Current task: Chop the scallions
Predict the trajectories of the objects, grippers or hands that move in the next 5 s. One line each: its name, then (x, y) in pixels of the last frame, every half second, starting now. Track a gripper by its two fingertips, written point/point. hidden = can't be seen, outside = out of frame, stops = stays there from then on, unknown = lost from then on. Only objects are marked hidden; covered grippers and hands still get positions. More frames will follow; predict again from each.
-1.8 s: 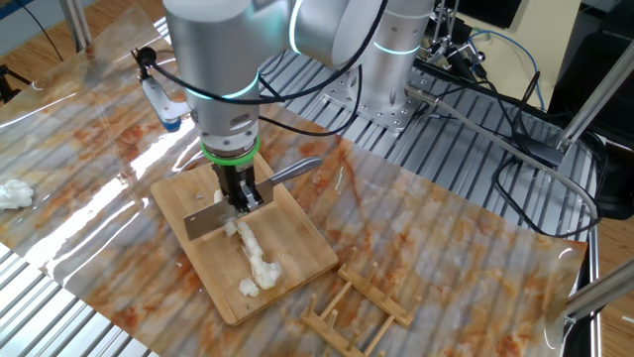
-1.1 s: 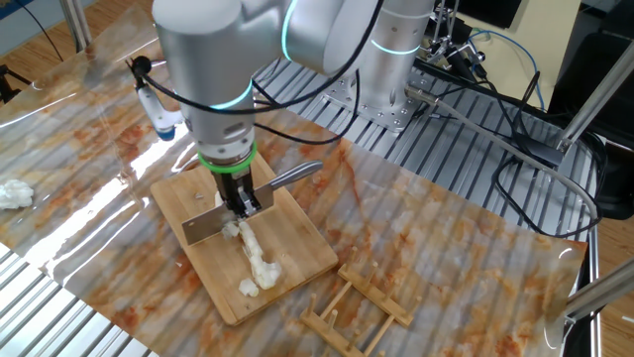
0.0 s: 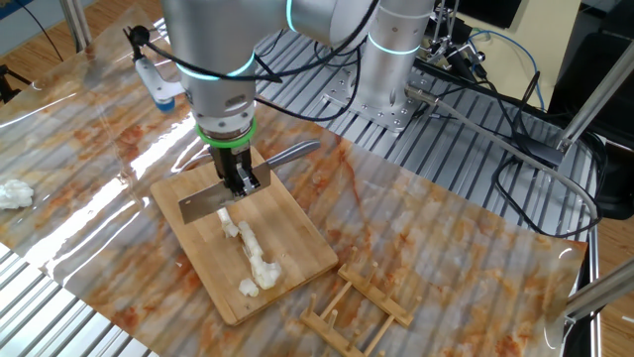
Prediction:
gripper: (238, 194)/(238, 193) (238, 204)/(238, 204) (240, 208)/(240, 208) (241, 207)/(241, 207) (242, 197)/(242, 197) (239, 185)/(239, 184) (237, 189)/(237, 188) (238, 201)/(237, 201) (237, 197)/(237, 197) (238, 186)/(238, 186) (237, 186)/(237, 186)

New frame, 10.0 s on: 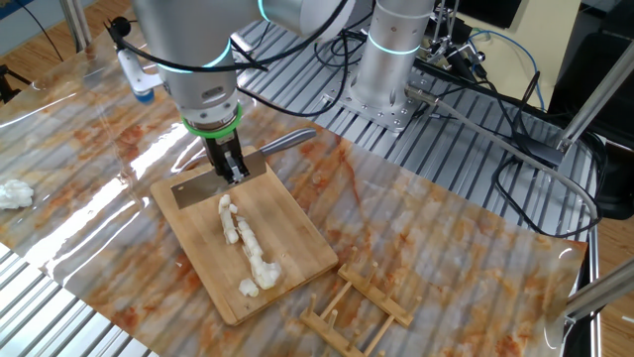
steel cleaver knife: (238, 171) (239, 175) (238, 183) (241, 186) (245, 177) (250, 167) (270, 168) (287, 176) (299, 186) stops
gripper: (233, 181)/(233, 181) (234, 189)/(233, 189) (234, 195)/(233, 195) (237, 194)/(237, 194) (236, 183)/(236, 183) (241, 177)/(241, 177) (268, 178)/(267, 178) (287, 192)/(287, 192) (294, 203)/(294, 203) stops

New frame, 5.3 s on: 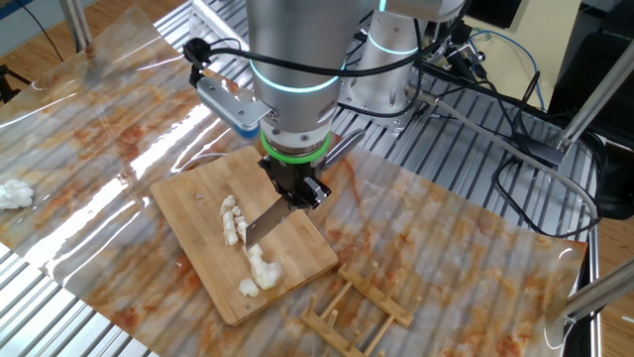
steel cleaver knife: (301, 189) (301, 189) (315, 206) (330, 225) (347, 245) (359, 255) (360, 260) (359, 268) stops
gripper: (294, 205)/(293, 204) (294, 204)/(294, 203) (304, 214)/(303, 214) (321, 244)/(320, 244) (338, 261)/(338, 260) (350, 269)/(349, 269) (350, 279)/(350, 278) stops

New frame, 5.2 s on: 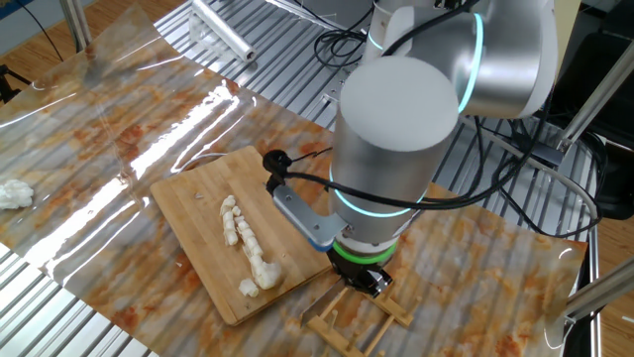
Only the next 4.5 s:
steel cleaver knife: (361, 266) (361, 270) (361, 276) (360, 278) stops
gripper: (351, 281)/(351, 280) (351, 282)/(351, 282) (351, 289)/(350, 289) (350, 294)/(350, 294) (348, 296)/(348, 295) (350, 297)/(346, 292) (354, 294)/(346, 286) (357, 274)/(348, 266) (346, 256)/(337, 248) (326, 247)/(316, 241)

